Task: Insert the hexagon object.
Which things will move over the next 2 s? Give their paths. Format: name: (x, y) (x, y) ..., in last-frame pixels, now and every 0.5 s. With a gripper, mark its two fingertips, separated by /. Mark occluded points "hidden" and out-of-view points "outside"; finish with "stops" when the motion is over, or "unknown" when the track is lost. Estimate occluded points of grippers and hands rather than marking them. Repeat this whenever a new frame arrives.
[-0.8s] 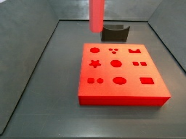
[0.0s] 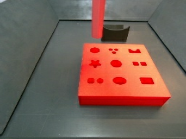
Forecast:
red hexagonal peg: (98, 10) (99, 16) (99, 21) (98, 25) (96, 28)
robot gripper: outside (92, 7)/(106, 10) (93, 10)/(106, 13) (92, 15)/(104, 18) (90, 18)/(103, 21)

